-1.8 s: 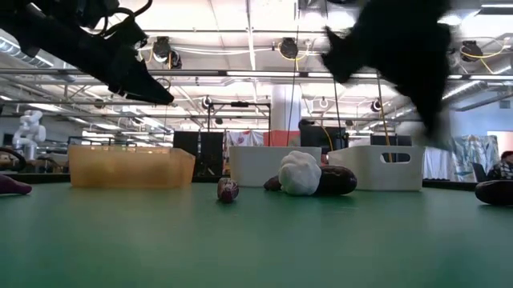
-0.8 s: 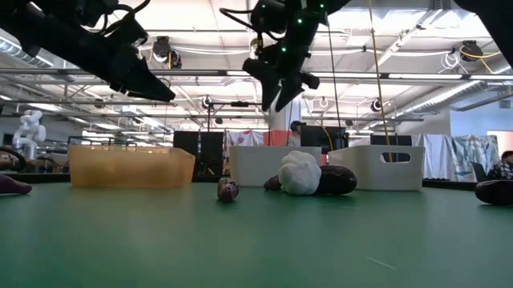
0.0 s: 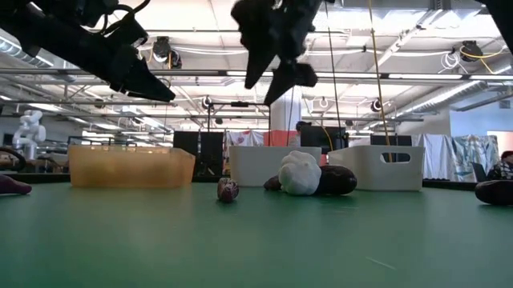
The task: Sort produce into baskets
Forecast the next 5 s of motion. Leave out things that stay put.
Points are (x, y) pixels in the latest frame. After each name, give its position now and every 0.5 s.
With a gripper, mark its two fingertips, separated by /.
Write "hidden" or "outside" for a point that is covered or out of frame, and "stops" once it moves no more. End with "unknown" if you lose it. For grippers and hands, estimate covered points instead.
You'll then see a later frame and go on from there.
large white garlic bulb: (300, 173) (300, 173) (300, 173) (301, 173) (303, 173) (286, 131) (271, 117) hidden hidden hidden hidden
robot's right gripper: (247, 89)/(264, 105) (248, 78)/(271, 90) (255, 151)/(286, 153) (281, 165)/(310, 161) (291, 193)/(316, 183) (276, 140)/(298, 139) (254, 129)/(274, 130) (253, 133)/(276, 134) (239, 126)/(263, 136) (232, 94)/(269, 119) (267, 59)/(317, 100)

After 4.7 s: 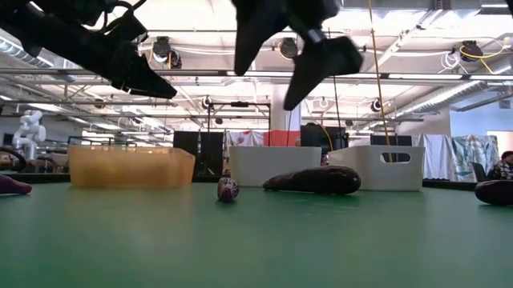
cream garlic bulb: hidden hidden hidden hidden hidden hidden hidden (486, 128) (323, 109) (265, 113) hidden
robot's right gripper: (241, 77)/(284, 109) (290, 49)/(342, 95) outside outside outside outside outside (483, 141)/(483, 142) (249, 83)/(250, 83) (257, 111)/(260, 111) (259, 121)/(270, 120)

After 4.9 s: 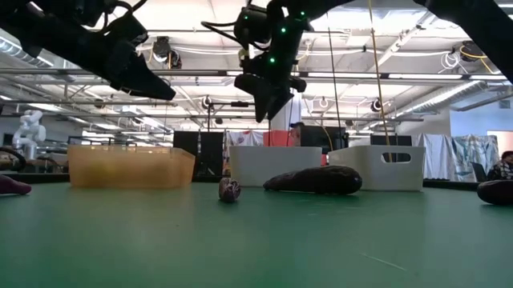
long dark eggplant: (314, 180) (314, 180) (314, 180) (314, 180) (314, 180) (314, 180) (319, 161) (332, 117) (346, 101) (360, 105) (368, 107)
robot's left gripper: (173, 97)/(175, 94) (171, 102)/(172, 100) (171, 102)/(171, 99) (188, 102)/(185, 91) (265, 108)/(262, 100) (325, 162)/(324, 168) (312, 186)/(310, 192) (320, 142)/(321, 144) (351, 90)/(359, 89) (379, 109)/(388, 110) (367, 108)/(376, 108)
robot's right gripper: (258, 121)/(268, 119) (266, 122)/(279, 126) (298, 159)/(311, 157) (318, 112)/(330, 114) (326, 109)/(342, 115) (367, 118)/(374, 117) (368, 113)/(376, 114) (373, 116)/(380, 117) (406, 130)/(408, 134) (422, 129)/(433, 141) (421, 125)/(443, 144)

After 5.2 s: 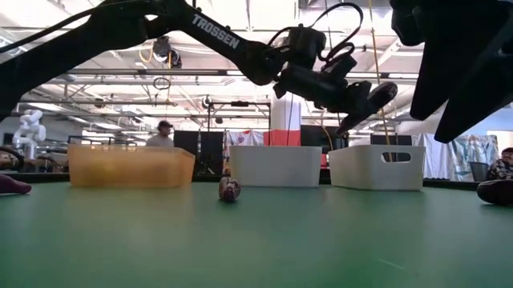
long dark eggplant: (367, 107) (365, 132) hidden hidden hidden hidden hidden hidden hidden hidden hidden
purple eggplant: (8, 185) (8, 185) (8, 185) (8, 185) (8, 185) (8, 185) (8, 185) (19, 177) (33, 166) (178, 106) (315, 92)
robot's left gripper: (368, 107)/(376, 108) (364, 105)/(379, 106) (342, 95)/(353, 94) (268, 99)/(270, 92) (176, 75)/(154, 51) (160, 90)/(136, 74) (29, 148)/(22, 152) outside outside (180, 128)/(183, 125) (329, 94)/(333, 88)
robot's right gripper: (417, 120)/(439, 143) (409, 110)/(433, 138) (406, 108)/(427, 136) (370, 83)/(380, 111) (407, 90)/(402, 121) (414, 89)/(405, 131) (432, 72)/(413, 124) (452, 67)/(424, 122) (450, 67)/(423, 122) (447, 70)/(418, 120) outside/(468, 117)

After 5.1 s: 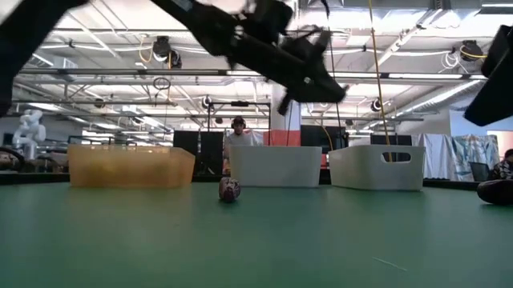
purple eggplant: (330, 93) (359, 124) hidden hidden hidden hidden hidden hidden hidden hidden hidden
small streaked purple eggplant: (229, 190) (229, 190) (229, 190) (229, 190) (229, 190) (229, 190) (229, 190) (230, 190) (232, 190) (270, 167) (339, 96)
robot's left gripper: (337, 97)/(342, 92) (372, 128)/(377, 123) (372, 129)/(380, 123) (348, 106)/(358, 94) (250, 75)/(244, 58) (209, 132)/(193, 123) (244, 129)/(219, 133) (247, 170)/(215, 180) (249, 191)/(221, 202) (266, 174)/(257, 179) (343, 90)/(346, 93)
robot's right gripper: outside/(473, 119) (498, 64)/(479, 128) (463, 123)/(468, 158) (474, 146)/(482, 179) (446, 166)/(465, 180) (432, 96)/(454, 94) (436, 101)/(451, 96) (440, 104)/(454, 100) (439, 104)/(452, 99) stops

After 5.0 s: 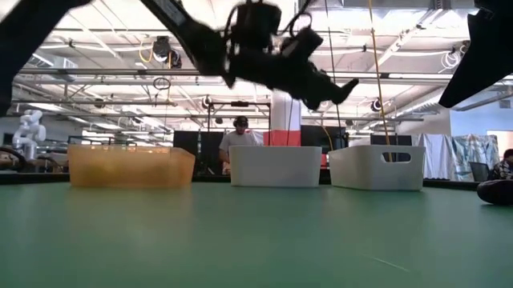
robot's left gripper: (344, 90)/(347, 92) (372, 113)/(378, 115) (364, 124)/(381, 130) (379, 120)/(393, 122) (486, 123)/outside outside (498, 195)/outside (501, 197)/outside (509, 189)/outside (451, 117)/(460, 115) (367, 124)/(376, 124)
robot's right gripper: (442, 106)/(448, 97) (469, 117)/(472, 107) (490, 124)/(492, 113) outside outside outside outside outside outside outside outside

